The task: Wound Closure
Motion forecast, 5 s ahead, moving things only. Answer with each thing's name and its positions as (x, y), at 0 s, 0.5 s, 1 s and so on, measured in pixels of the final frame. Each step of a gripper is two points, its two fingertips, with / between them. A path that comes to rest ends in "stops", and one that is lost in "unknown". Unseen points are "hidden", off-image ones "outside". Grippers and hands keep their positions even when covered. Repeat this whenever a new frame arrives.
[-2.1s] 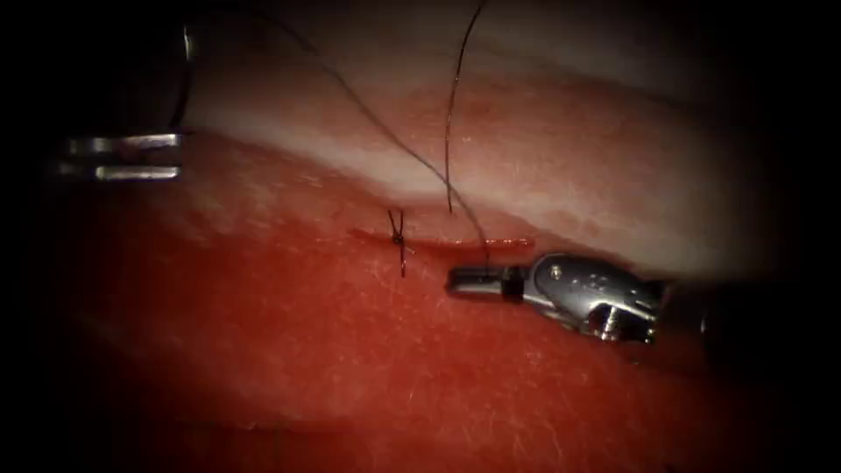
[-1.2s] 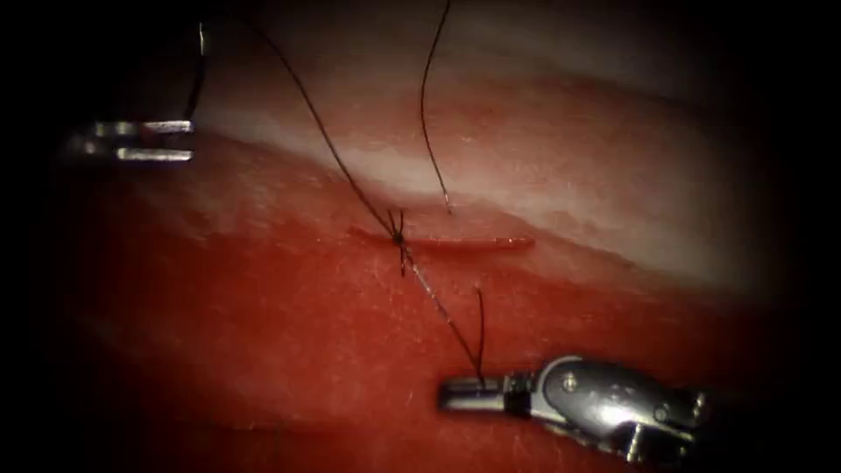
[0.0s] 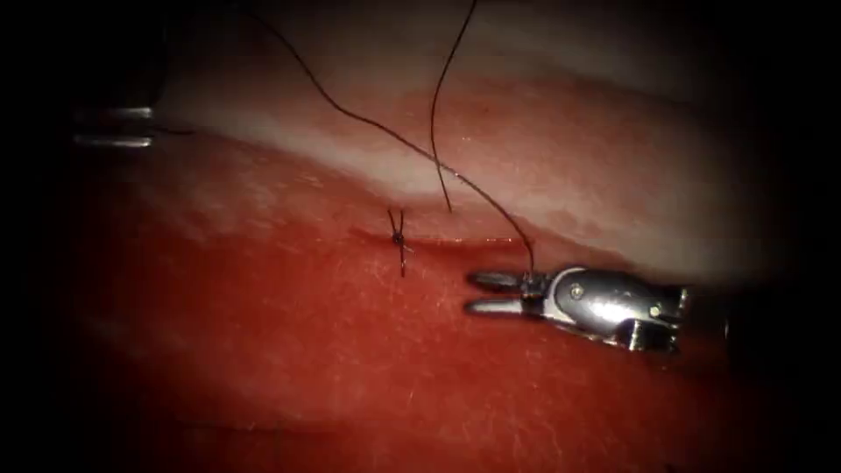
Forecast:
black suture thread: (423, 151) (449, 151) (423, 210) (322, 250) (315, 243) (322, 250) (329, 257) (337, 253) (360, 209) (369, 196) (344, 208)
curved suture needle: (158, 92) (155, 89) (149, 89) (137, 104) stops
left gripper: (152, 113)/(151, 142) (151, 101)/(149, 129) (145, 101)/(141, 129) outside outside outside outside outside outside outside outside
right gripper: (468, 279)/(465, 307) (467, 336)/(465, 351) (431, 410)/(428, 424) (442, 371)/(448, 451) (477, 268)/(476, 340) (462, 323)/(460, 375) (446, 378)/(445, 410) (439, 406)/(438, 438) (482, 331)/(481, 411) (517, 281)/(514, 356) (503, 286)/(501, 335)

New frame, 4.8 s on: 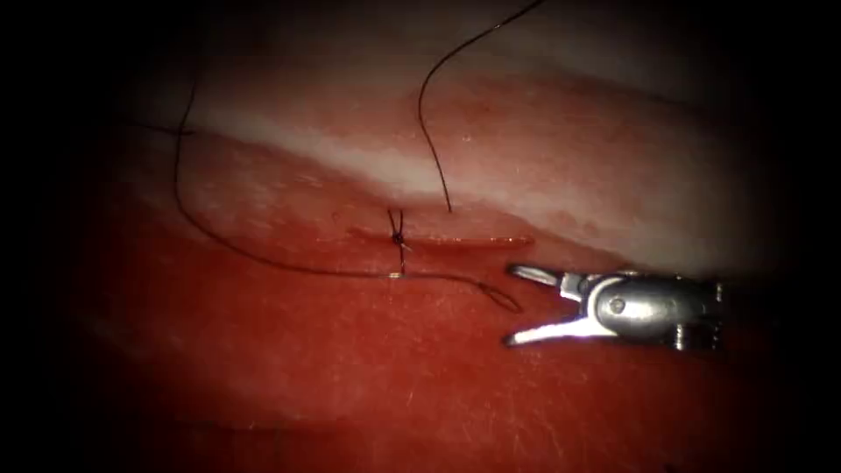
black suture thread: (342, 210) (348, 204) (355, 256) (334, 293) (300, 307) (286, 296) (272, 285) (272, 298) (285, 277) (296, 149) (300, 138)
right gripper: (509, 268)/(506, 340) (495, 313)/(494, 326) (474, 422)/(473, 435) outside (526, 372)/(534, 449) (505, 342)/(508, 391) (483, 312)/(482, 332) (473, 379)/(473, 392) (455, 451)/(456, 467) (496, 353)/(501, 429) (491, 307)/(495, 355)

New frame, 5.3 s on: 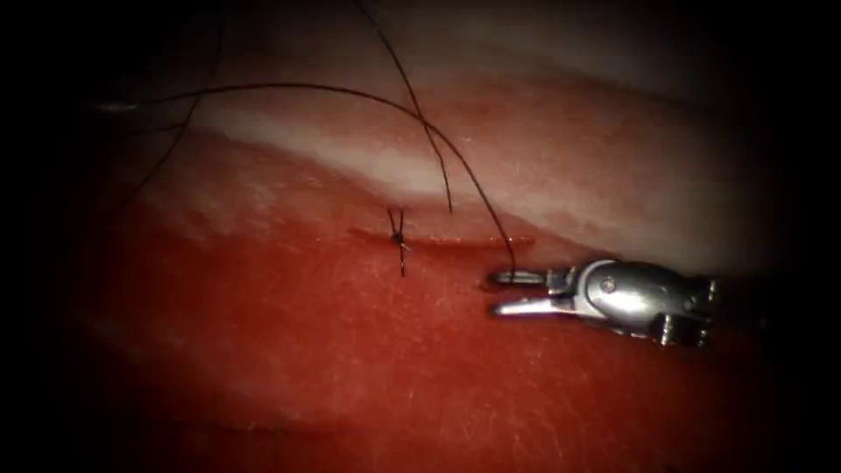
black suture thread: (302, 131) (302, 152) (297, 279) (317, 282) (328, 266) (336, 253) (342, 243) (342, 239) (342, 209) (335, 194) (327, 192)
curved suture needle: (137, 104) (137, 104) (137, 104) (152, 96) (185, 106) (221, 120) (250, 131) (250, 131) (250, 131) (262, 135) (274, 138)
left gripper: (131, 84)/(129, 108) (131, 84)/(129, 108) (134, 86)/(131, 110) (160, 97)/(158, 121) (196, 116)/(194, 139) (233, 137)/(231, 158) (263, 154)/(260, 174) (263, 155)/(260, 175) (263, 155)/(261, 175) (265, 147)/(260, 181) (266, 135)/(256, 191)
right gripper: (489, 279)/(491, 310) (482, 333)/(481, 347) (451, 447)/(451, 450) (499, 424)/(511, 471) (497, 325)/(505, 377) (477, 217)/(475, 257) (456, 132)/(447, 162) (431, 140)/(423, 163) (428, 153)/(426, 163) (442, 173)/(451, 201) (453, 190)/(474, 235)

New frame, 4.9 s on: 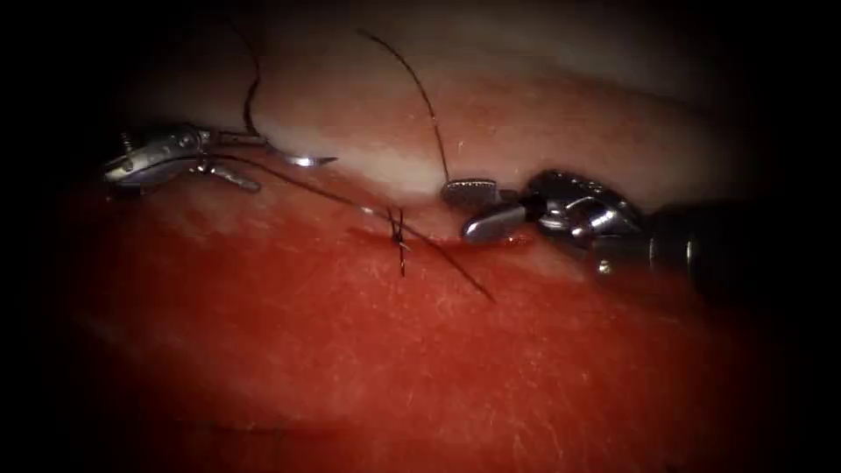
black suture thread: (328, 191) (322, 197) (315, 243) (313, 286) (310, 329) (311, 356) (318, 358) (325, 360) (339, 351) (357, 317) (363, 292)
curved suture needle: (273, 138) (275, 139) (275, 139) (274, 144) (273, 148) (272, 153) (273, 157) (273, 162) (276, 155) (283, 139) (286, 135)
left gripper: (268, 139)/(259, 188) (256, 117)/(244, 202) (330, 138)/(319, 196) (331, 239)/(305, 290) (332, 339)/(291, 385) (332, 395)/(287, 434) (331, 383)/(299, 415) (329, 371)/(311, 396) (351, 356)/(341, 376) (407, 322)/(398, 340) (442, 294)/(434, 311)
right gripper: (443, 191)/(464, 235) (493, 187)/(514, 236) (532, 177)/(537, 244) (527, 194)/(532, 260) (521, 210)/(527, 276) (517, 221)/(524, 286) (516, 224)/(522, 289) (515, 227)/(521, 291) (528, 237)/(536, 303) (541, 271)/(561, 343) (509, 307)/(539, 380)

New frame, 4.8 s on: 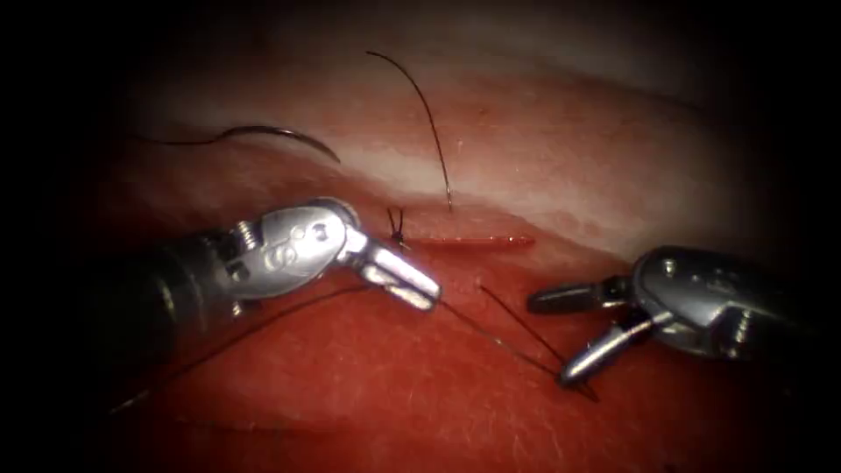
black suture thread: (361, 289) (366, 297) (372, 284) (374, 267) (374, 244) (374, 230) (374, 242) (368, 261) (368, 239) (376, 220) (395, 210)
curved suture needle: (286, 135) (286, 135) (293, 138) (298, 131) (300, 134) (300, 133) (298, 142) (311, 109) stops
left gripper: (439, 290)/(431, 307) (447, 299)/(439, 316) (455, 261)/(418, 330) (409, 145)/(343, 284) (317, 113)/(300, 184) (318, 194)/(285, 330) (300, 251)/(285, 341) (293, 286)/(291, 303) (301, 235)/(298, 251) (315, 192)/(313, 207) (356, 167)/(355, 182)
right gripper: (530, 304)/(562, 381) (477, 312)/(505, 378) (457, 331)/(470, 364) (480, 344)/(482, 357) (494, 313)/(495, 325) (494, 296)/(497, 306) (488, 304)/(491, 316) (485, 313)/(488, 328) (488, 322)/(491, 344) (580, 271)/(585, 289) (573, 232)/(576, 245)

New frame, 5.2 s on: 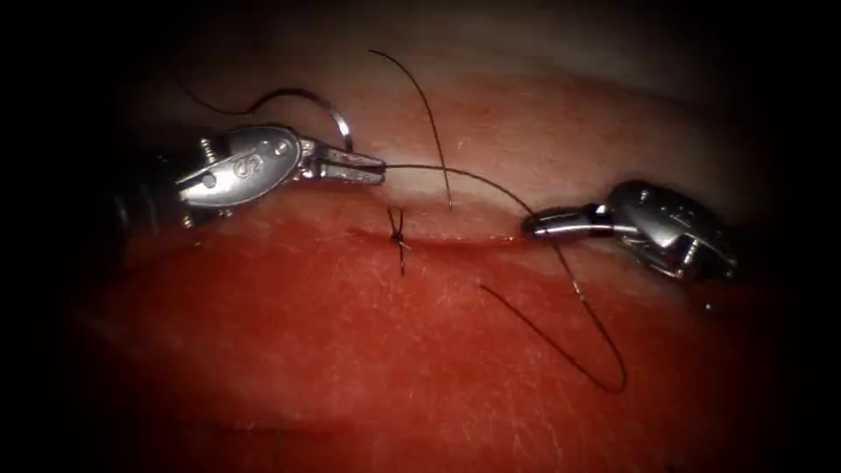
black suture thread: (407, 210) (427, 204) (420, 204) (420, 242) (434, 269) (427, 204) (447, 164) (440, 158) (428, 187) (411, 194) (396, 189)
curved suture needle: (311, 108) (311, 108) (311, 108) (311, 108) (311, 108) (322, 102) (369, 105) (372, 105) (363, 107) (370, 114) (388, 124)
left gripper: (385, 164)/(384, 180) (428, 169)/(427, 183) (420, 198)/(420, 212) (420, 258)/(420, 271) (451, 304)/(451, 318) (431, 194)/(431, 212) (467, 121)/(467, 135) (451, 117)/(449, 130) (440, 187)/(440, 201) (434, 218)/(434, 231) (436, 224)/(436, 238)
right gripper: (524, 222)/(526, 233) (447, 235)/(447, 247) (464, 150)/(460, 200) (475, 140)/(471, 205) (464, 138)/(451, 206) (447, 181)/(443, 251) (438, 200)/(436, 273) (432, 212)/(434, 288) (446, 174)/(442, 251) (445, 151)/(435, 220) (434, 135)/(416, 192)

